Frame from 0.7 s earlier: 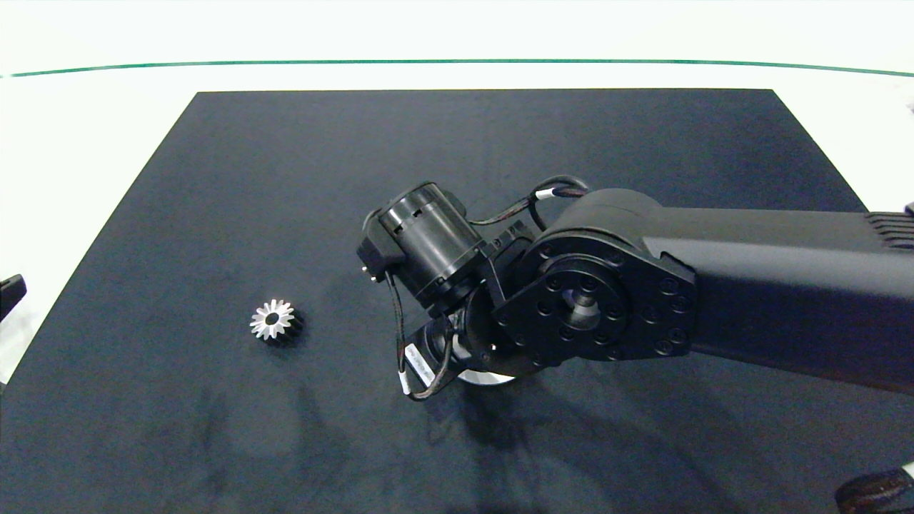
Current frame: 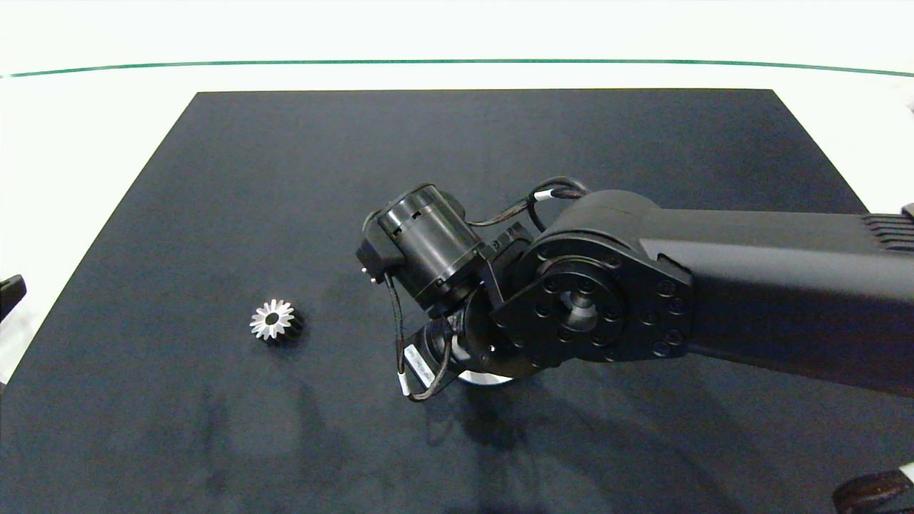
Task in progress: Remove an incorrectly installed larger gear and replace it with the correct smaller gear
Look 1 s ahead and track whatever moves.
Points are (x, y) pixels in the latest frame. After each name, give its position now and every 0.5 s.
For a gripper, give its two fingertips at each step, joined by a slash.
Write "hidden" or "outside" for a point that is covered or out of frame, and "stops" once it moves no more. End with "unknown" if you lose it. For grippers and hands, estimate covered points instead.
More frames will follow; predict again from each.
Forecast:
robot's right gripper: (407, 359)/(475, 306) (415, 350)/(488, 296) (484, 291)/(570, 246)

